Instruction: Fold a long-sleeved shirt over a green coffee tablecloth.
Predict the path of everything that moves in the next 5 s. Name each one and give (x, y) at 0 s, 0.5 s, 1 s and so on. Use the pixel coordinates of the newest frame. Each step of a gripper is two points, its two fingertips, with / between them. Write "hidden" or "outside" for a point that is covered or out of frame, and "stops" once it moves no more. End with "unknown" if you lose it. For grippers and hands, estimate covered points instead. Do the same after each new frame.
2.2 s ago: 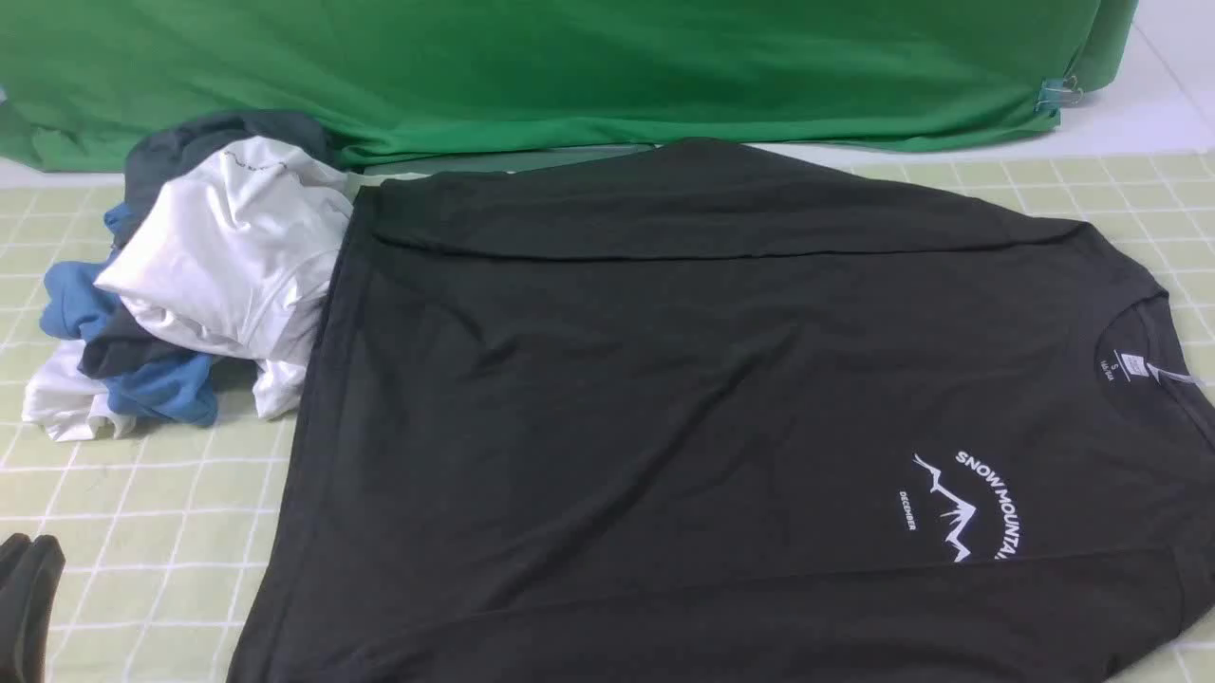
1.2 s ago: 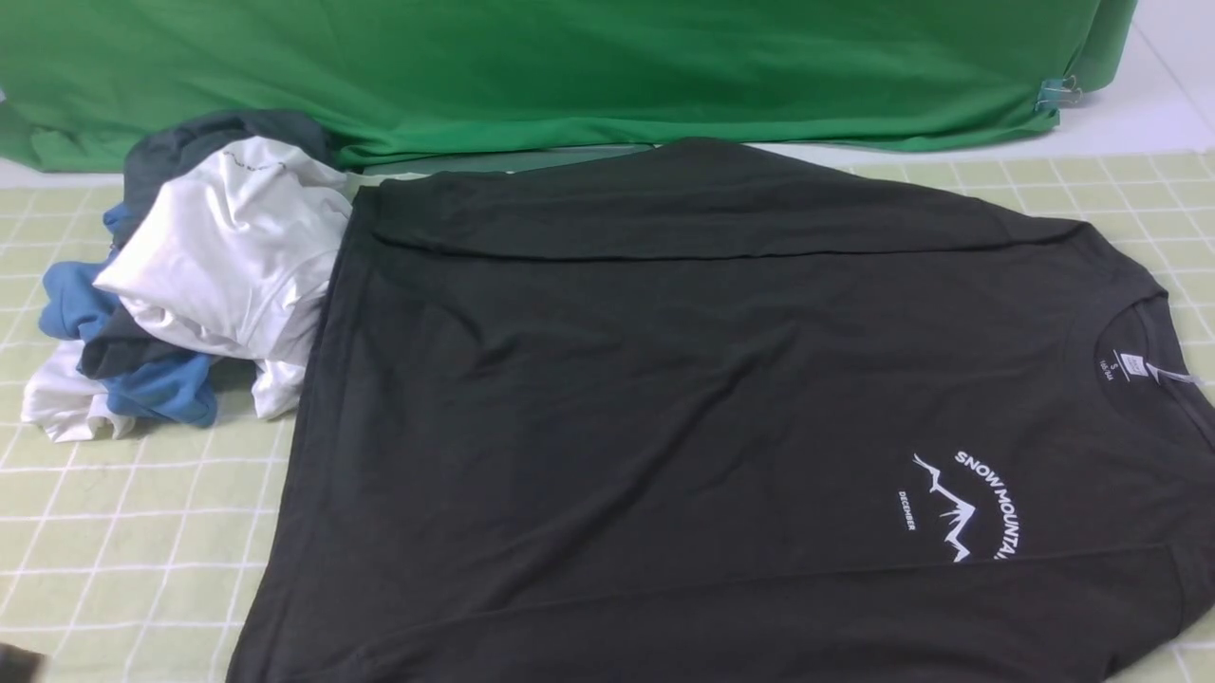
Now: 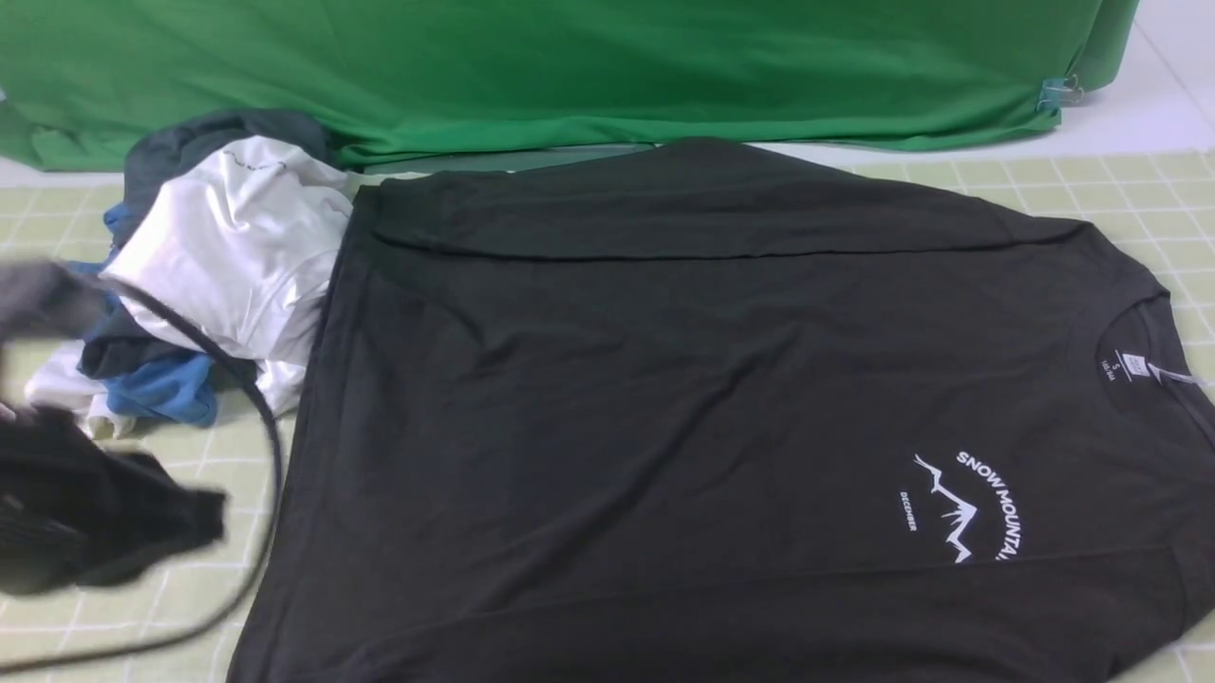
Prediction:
robot's left gripper: (196, 517)/(198, 517) outside (266, 653)/outside outside (288, 666)/(291, 667) (279, 667)/(293, 672) (254, 675)/outside (251, 672)/outside (286, 675)/outside (298, 667)/(300, 668) (327, 348)/(329, 349)
robot's right gripper: outside outside (1149, 463)/(1151, 462) (1146, 461)/(1150, 460) (1145, 462)/(1151, 460) (1144, 462)/(1152, 460) (1143, 462)/(1153, 459) (1142, 463)/(1154, 459) (1142, 473)/(1155, 469) stops

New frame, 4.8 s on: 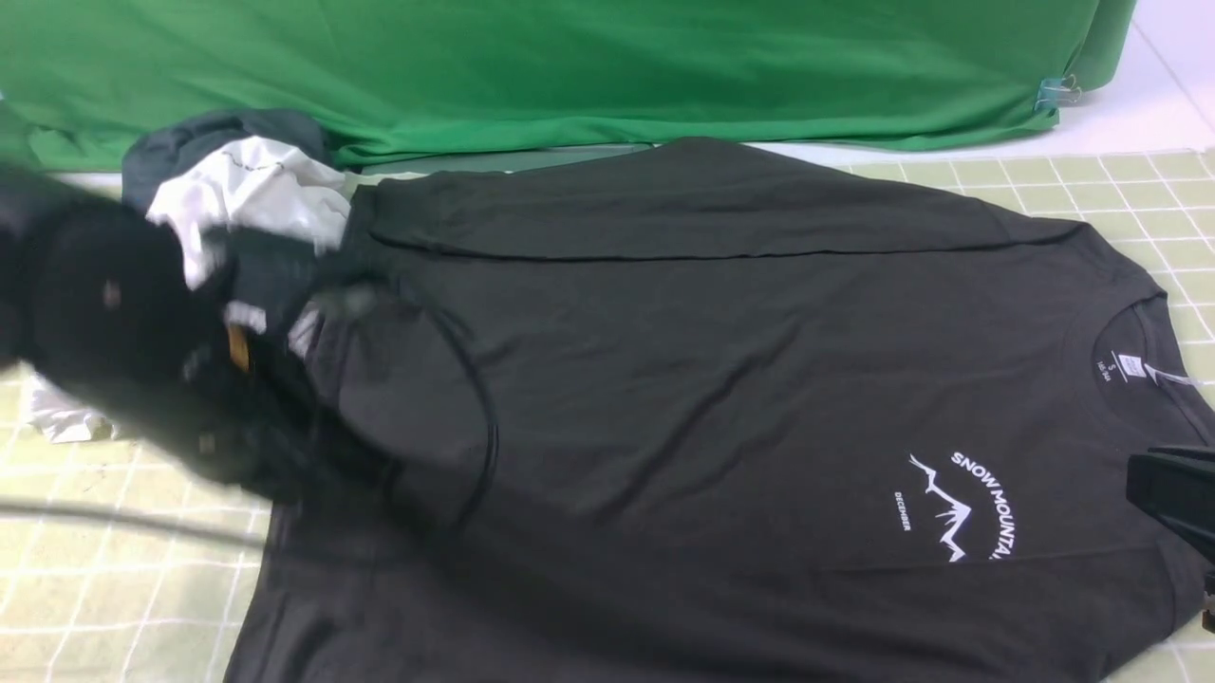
black long-sleeved shirt: (716, 436) (706, 417) (706, 417) (706, 417) (706, 417) (715, 425) (737, 444) (769, 476) (782, 490) stops
robot's left gripper: (315, 473)/(318, 474) (321, 257)/(324, 257) (310, 240)/(326, 247) (274, 292)/(325, 304) (326, 515)/(327, 515) (277, 673)/(278, 673) (278, 660)/(280, 660) outside (264, 662)/(270, 662) outside outside
robot's right gripper: (1142, 472)/(1155, 468) (1141, 472)/(1155, 468) (1134, 546)/(1161, 537) (1017, 676)/(1094, 619) (940, 650)/(1005, 591) (903, 666)/(960, 606) (942, 650)/(946, 646) outside outside outside/(1040, 658) outside/(1036, 647)

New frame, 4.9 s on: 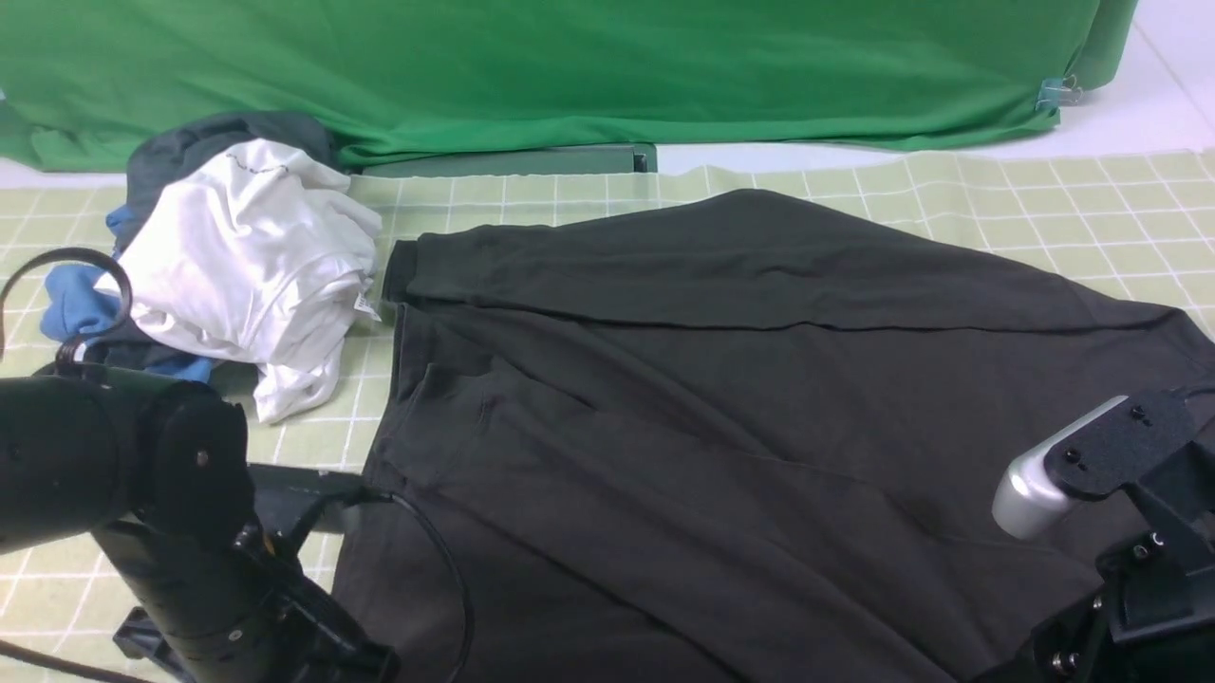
robot's left gripper: outside outside outside outside outside outside (270, 329)/(342, 331) (395, 255)/(449, 250) (402, 291)/(449, 285) (445, 293)/(450, 293) (413, 238)/(414, 238)
robot's right gripper: outside/(1036, 647) outside/(1034, 642) (965, 672)/(1027, 626) (965, 672)/(1027, 626) (959, 658)/(1020, 610) (957, 653)/(1018, 606) (956, 650)/(1018, 605) (958, 656)/(1023, 617) (963, 670)/(1030, 634) (963, 671)/(1031, 635) (1010, 582)/(1046, 560)

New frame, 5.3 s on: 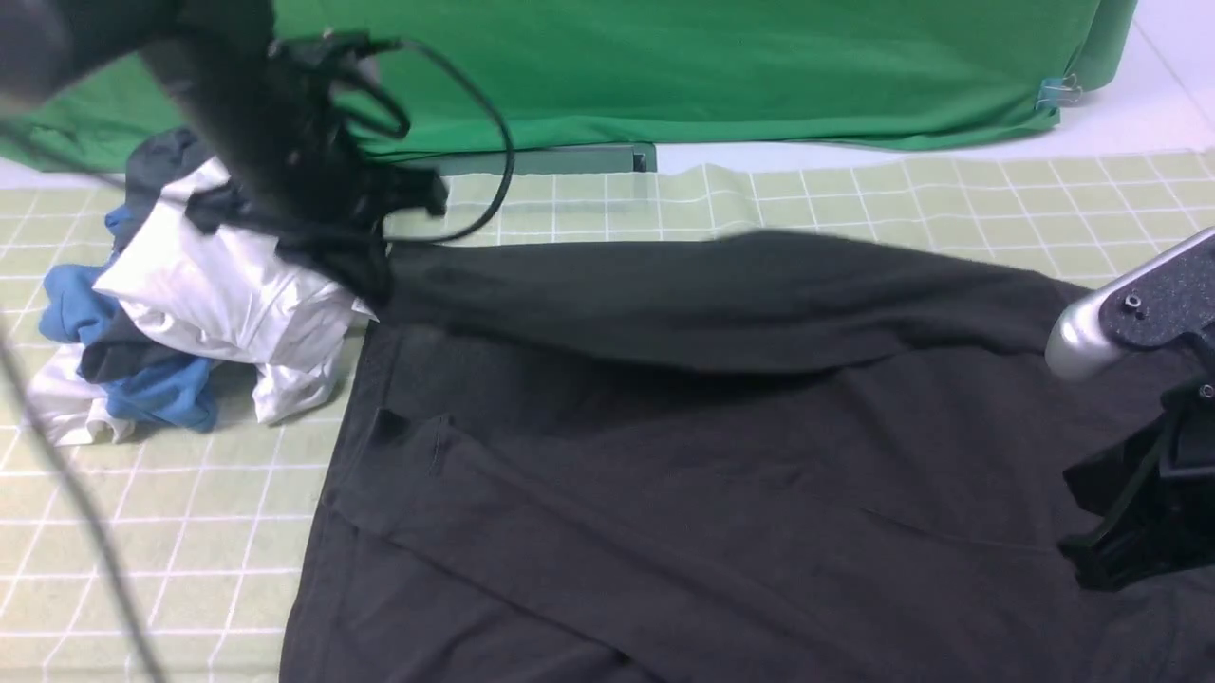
black long-sleeved shirt: (773, 508) (770, 513) (768, 517) (767, 520) (767, 520) (767, 520) (767, 520) (767, 520) (767, 520) (753, 483) (748, 422)
robot's left gripper: (374, 294)/(376, 294) (320, 512)/(322, 512) (319, 588)/(326, 587) outside outside outside outside outside outside (289, 597)/(291, 597) (332, 365)/(334, 365)
robot's right gripper: (1078, 483)/(1081, 481) (1079, 481)/(1082, 480) (1067, 469)/(1075, 464) (1063, 470)/(1078, 462) (1057, 465)/(1076, 455) (1056, 466)/(1078, 454) (1064, 626)/(1079, 604) outside outside (1026, 638)/(1029, 632) (1003, 402)/(1006, 398)

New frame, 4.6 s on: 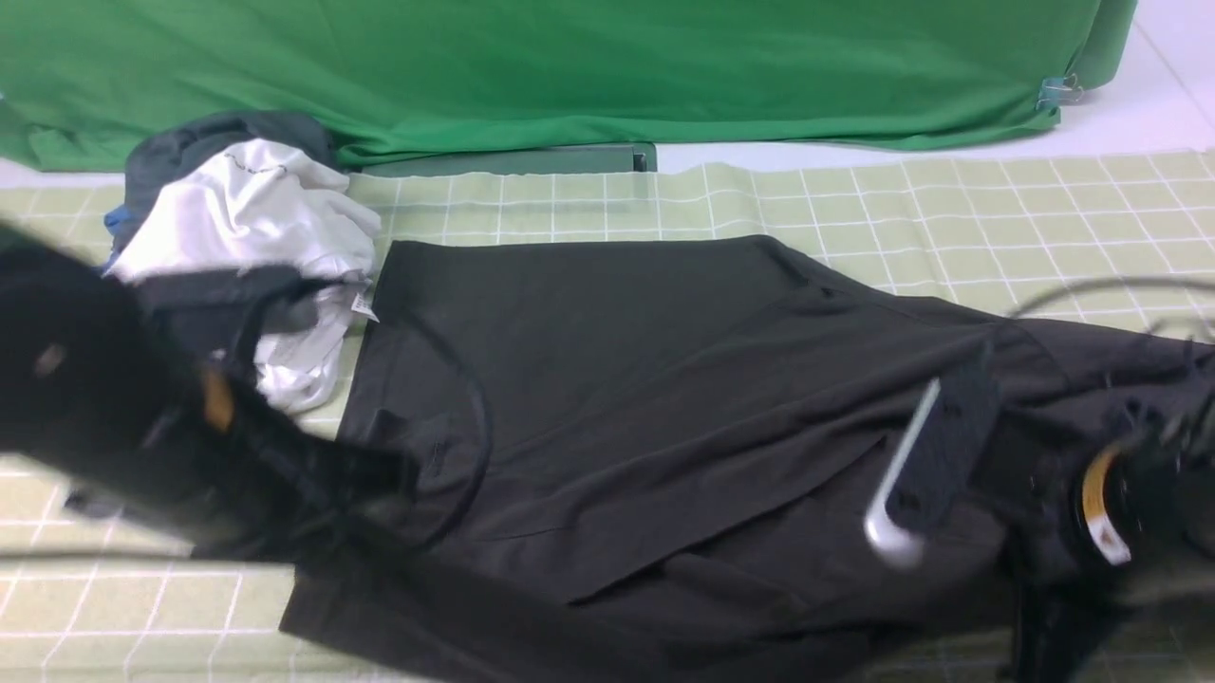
black long-sleeved shirt: (748, 471) (748, 410) (734, 357) (731, 356) (731, 359) (731, 359) (731, 359) (731, 359) (740, 364) stops
robot's left gripper: (317, 536)/(319, 536) (332, 321)/(333, 321) (372, 228)/(374, 227) (361, 203)/(375, 199) (362, 160)/(384, 156) (501, 338)/(502, 338) (493, 404)/(494, 404) (493, 407)/(493, 408) (493, 406)/(494, 406) (450, 289)/(451, 289) (386, 238)/(424, 240)
robot's right gripper: (1004, 580)/(1006, 574) (997, 359)/(1001, 355) (920, 228)/(923, 225) (867, 209)/(901, 181) (989, 137)/(991, 136) (1202, 283)/(1207, 282) (1194, 320)/outside (1208, 341)/(1213, 341) outside outside (1181, 239)/outside

